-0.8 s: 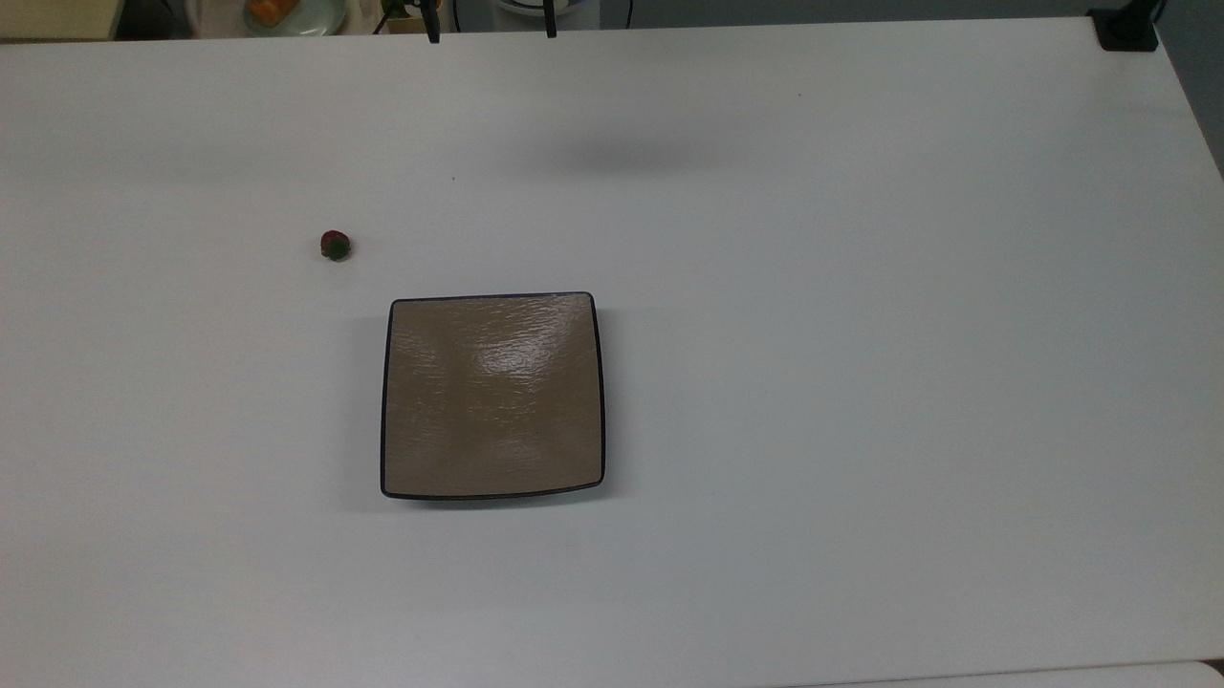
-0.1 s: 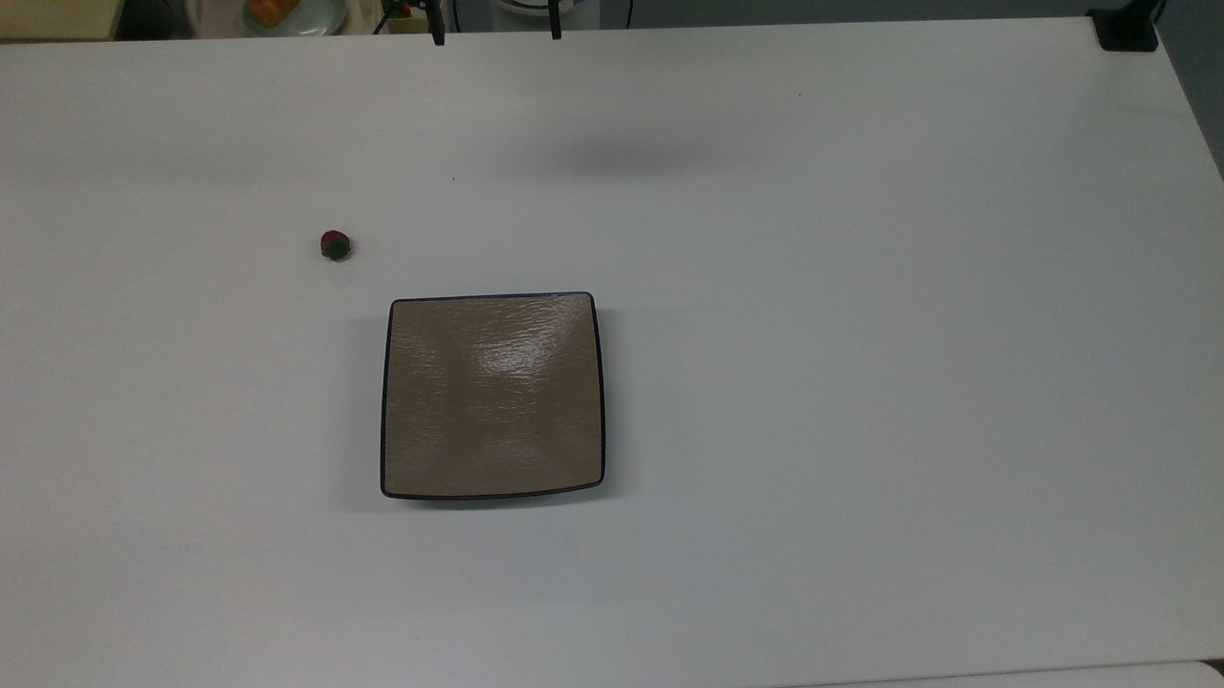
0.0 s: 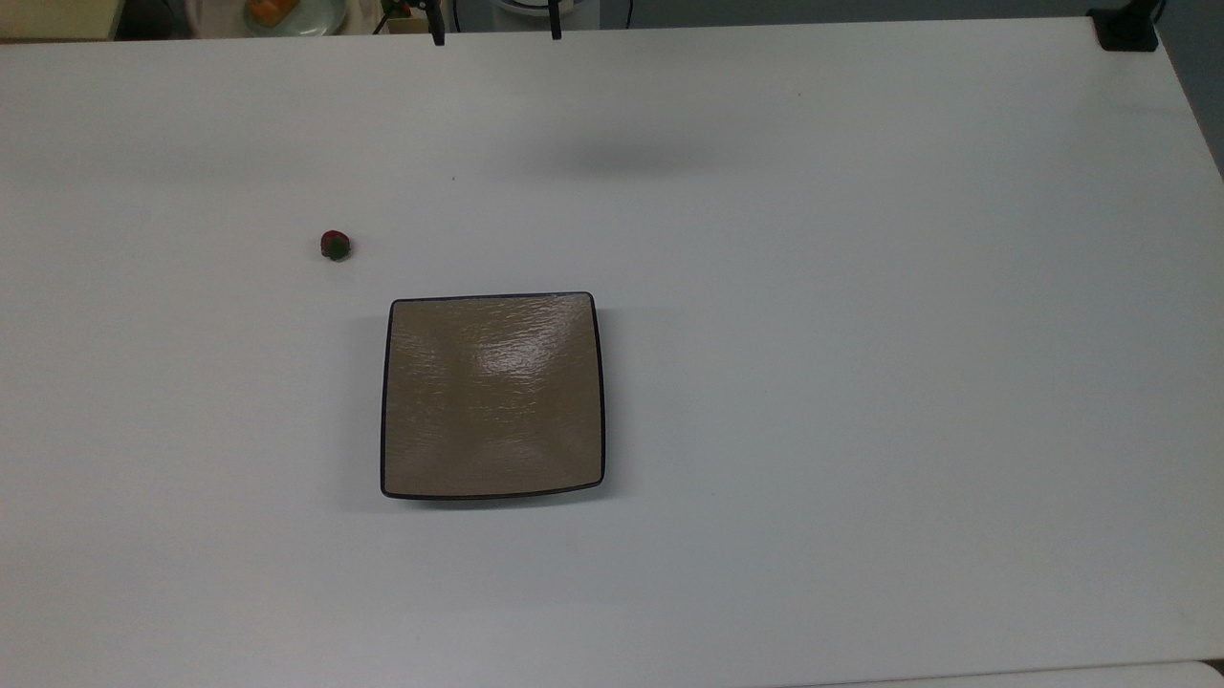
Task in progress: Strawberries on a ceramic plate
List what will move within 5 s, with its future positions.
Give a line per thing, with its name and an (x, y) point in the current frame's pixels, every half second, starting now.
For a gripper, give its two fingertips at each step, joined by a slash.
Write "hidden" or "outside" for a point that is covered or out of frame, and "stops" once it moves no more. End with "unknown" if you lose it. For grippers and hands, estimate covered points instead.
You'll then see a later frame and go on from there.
gripper: (445, 37)/(552, 32) (445, 43)/(551, 31) (425, 56)/(522, 21) (383, 77)/(476, 37) (342, 133)/(429, 94) (326, 196)/(408, 161) (320, 239)/(399, 207) (306, 250)/(382, 219) (302, 257)/(367, 230) (323, 252)/(352, 240) (323, 249)/(347, 239)

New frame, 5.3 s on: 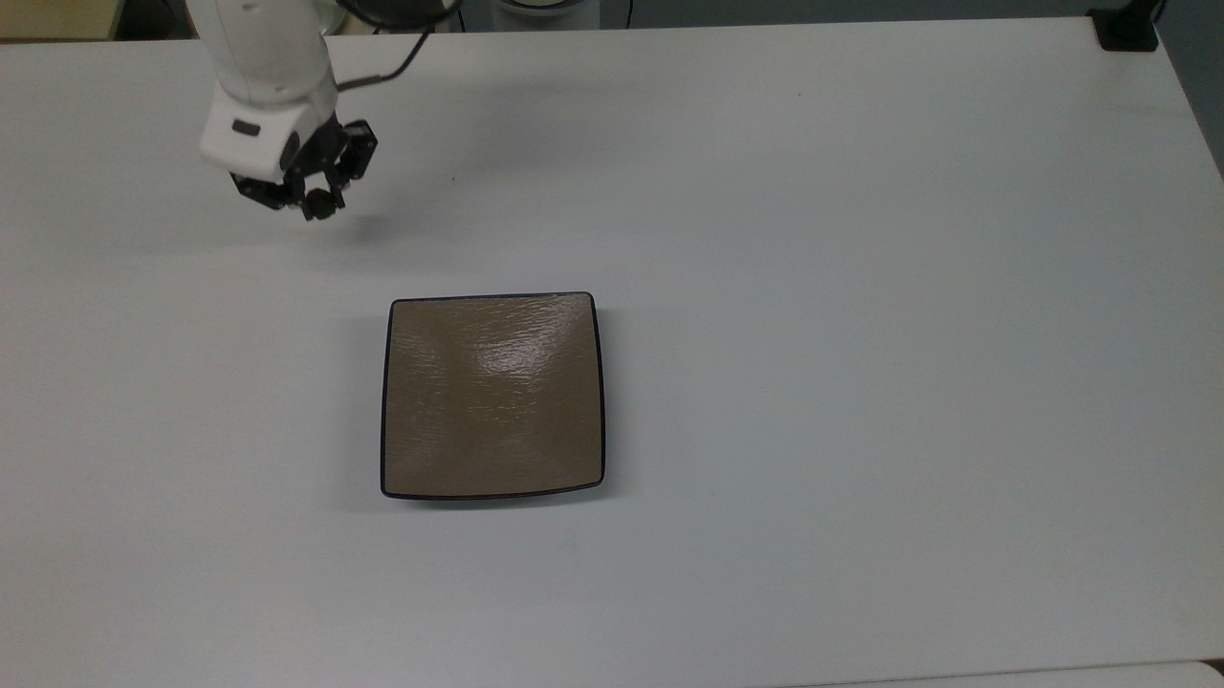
small red strawberry: (319, 203) (299, 125) (328, 92) (372, 131) (407, 251) (450, 328) (484, 367) (502, 385) stops
gripper: (308, 213)/(334, 203) (285, 130)/(315, 120) (314, 102)/(346, 91) (358, 139)/(391, 132) (388, 265)/(421, 262) (434, 340)/(466, 336) (465, 372)/(495, 368) (473, 390)/(511, 385) (442, 376)/(535, 363) (376, 164)/(480, 151) outside

